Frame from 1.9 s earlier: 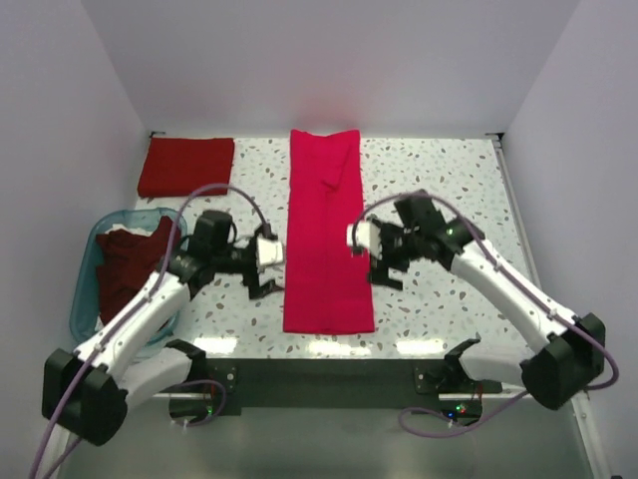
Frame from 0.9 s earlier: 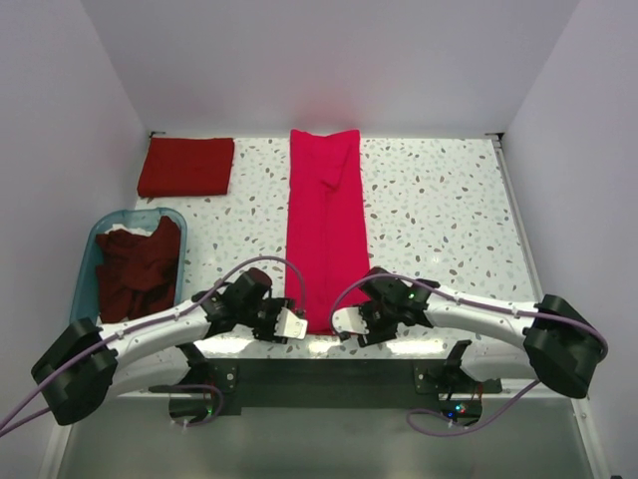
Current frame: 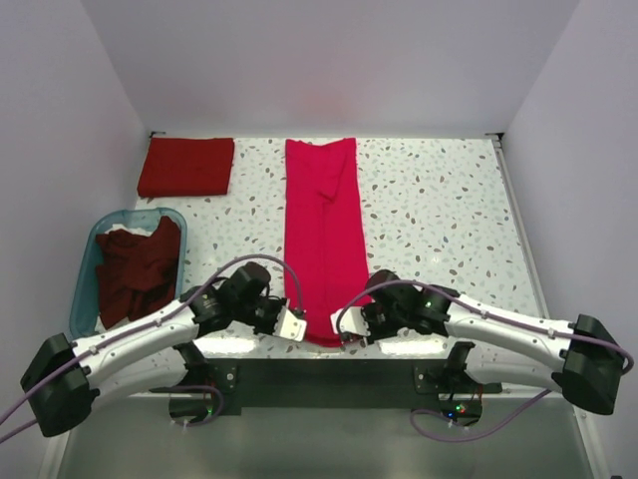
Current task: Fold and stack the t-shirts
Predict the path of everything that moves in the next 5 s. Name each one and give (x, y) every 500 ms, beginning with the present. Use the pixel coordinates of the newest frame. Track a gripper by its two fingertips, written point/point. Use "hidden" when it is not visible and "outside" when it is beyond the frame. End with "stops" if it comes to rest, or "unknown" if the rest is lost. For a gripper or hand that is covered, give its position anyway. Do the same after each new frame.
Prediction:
bright pink-red t-shirt: (325, 244) (323, 223) (321, 206) (319, 201) (318, 197) (318, 197) (320, 206) (321, 215) (321, 215) (321, 215) (320, 199)
robot's left gripper: (293, 325)/(293, 325) (289, 261)/(289, 261) (290, 214)/(290, 214) (288, 203)/(288, 203) (269, 173)/(277, 187) (281, 222)/(286, 233) (284, 258)/(288, 265) (278, 249)/(281, 267) (285, 264)/(284, 283) (289, 275)/(289, 275) (290, 231)/(290, 231)
robot's right gripper: (364, 330)/(364, 329) (362, 265)/(362, 264) (355, 219)/(355, 219) (350, 212)/(350, 212) (355, 201)/(358, 190) (332, 235)/(333, 230) (348, 259)/(350, 254) (364, 273)/(364, 258) (362, 283)/(359, 269) (360, 273)/(359, 273) (357, 229)/(357, 228)

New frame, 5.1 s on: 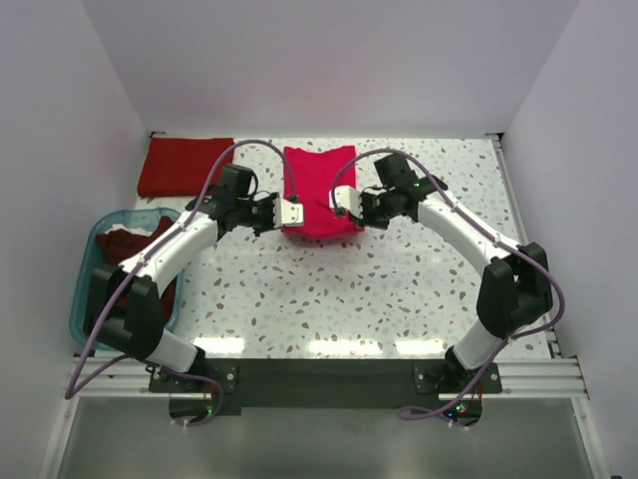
bright pink-red t-shirt: (320, 194) (328, 225) (332, 271) (328, 263) (327, 277) (328, 286) (328, 287) (328, 288) (328, 286) (330, 273) (330, 274)
robot's left gripper: (289, 223)/(289, 223) (286, 275)/(286, 275) (289, 271)/(289, 271) (295, 231)/(295, 231) (292, 257)/(292, 257) (314, 240)/(312, 254) (327, 253)/(324, 265) (328, 259)/(328, 259) (333, 247)/(333, 247) (333, 225)/(333, 225) (331, 224)/(329, 238)
robot's right gripper: (357, 225)/(357, 224) (373, 283)/(373, 282) (381, 285)/(381, 284) (367, 243)/(367, 242) (366, 264)/(365, 263) (357, 248)/(358, 245) (340, 236)/(341, 235) (330, 249)/(330, 249) (325, 256)/(325, 256) stops

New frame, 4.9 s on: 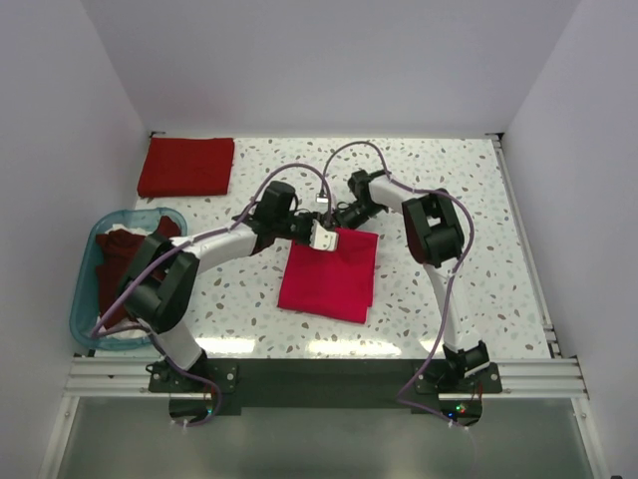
bright pink-red t-shirt: (330, 274) (330, 274) (330, 274) (330, 274) (330, 274) (330, 274) (330, 271) (335, 255) (338, 251) stops
robot's left gripper: (332, 226)/(330, 237) (323, 222)/(322, 238) (313, 230)/(315, 246) (298, 212)/(303, 223) (298, 228)/(302, 237) (303, 231)/(303, 231) (303, 228)/(303, 228) (302, 213)/(305, 216) (274, 213)/(283, 218) (312, 268)/(317, 269) (287, 247)/(295, 248)
robot's right gripper: (324, 258)/(326, 257) (327, 253)/(330, 249) (339, 209)/(344, 200) (364, 237)/(372, 229) (367, 246)/(375, 239) (371, 242)/(371, 242) (377, 251)/(377, 251) (375, 221)/(378, 219) (358, 220)/(366, 212) (353, 285)/(355, 284) (365, 267)/(371, 265)

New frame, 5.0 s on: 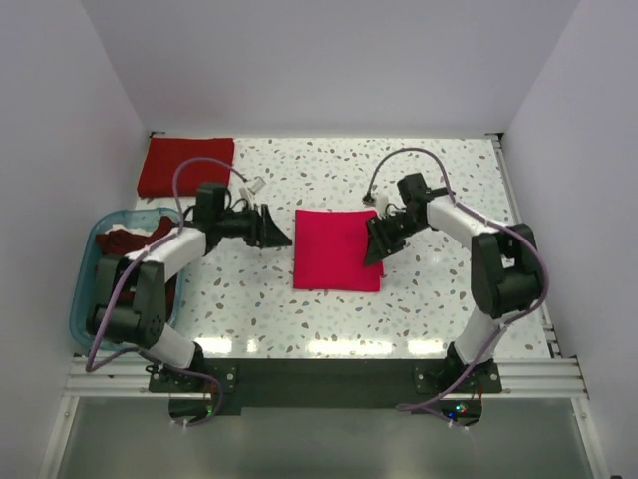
bright pink-red t-shirt: (338, 250) (338, 250) (338, 250) (339, 250) (342, 248) (339, 249) (334, 244) (326, 233) (294, 197) (254, 164) (230, 159)
robot's left gripper: (284, 241)/(292, 243) (252, 243)/(268, 239) (247, 250)/(265, 245) (254, 254)/(271, 248) (279, 259)/(293, 245) (300, 252)/(310, 237) (310, 241)/(317, 230) (315, 234)/(316, 232) (281, 178)/(283, 177) (244, 147)/(246, 147) (218, 142)/(220, 142)
robot's right gripper: (363, 265)/(369, 262) (307, 285)/(310, 271) (294, 292)/(297, 278) (297, 277)/(297, 276) (303, 266)/(303, 265) (298, 264)/(298, 264) (292, 260)/(292, 259) (291, 258)/(292, 255) (325, 239)/(342, 214) (339, 247)/(355, 221) (340, 248)/(356, 222)

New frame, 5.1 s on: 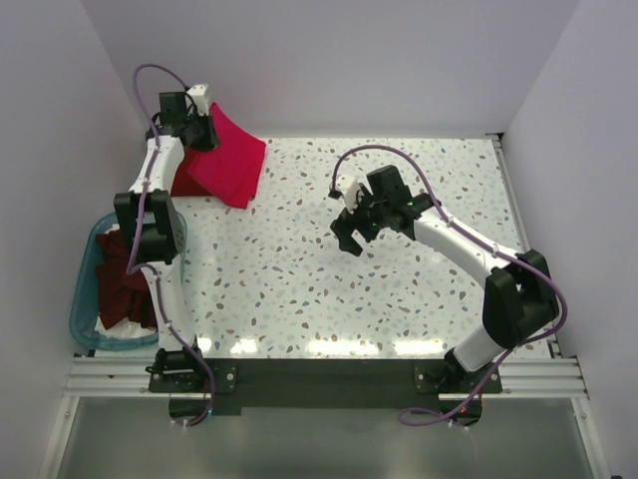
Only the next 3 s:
bright pink-red t-shirt: (227, 159) (216, 147) (208, 146) (199, 154) (192, 159) stops
robot's left gripper: (217, 142)/(219, 142) (211, 126)/(213, 127) (199, 127)/(201, 127) (184, 141)/(186, 141) (176, 142)/(178, 143) (136, 131)/(168, 135) (171, 81)/(208, 94)
robot's right gripper: (341, 248)/(356, 222) (342, 250)/(358, 224) (343, 251)/(358, 225) (344, 252)/(359, 226) (344, 252)/(359, 226) (348, 247)/(364, 221) (399, 204)/(427, 186)

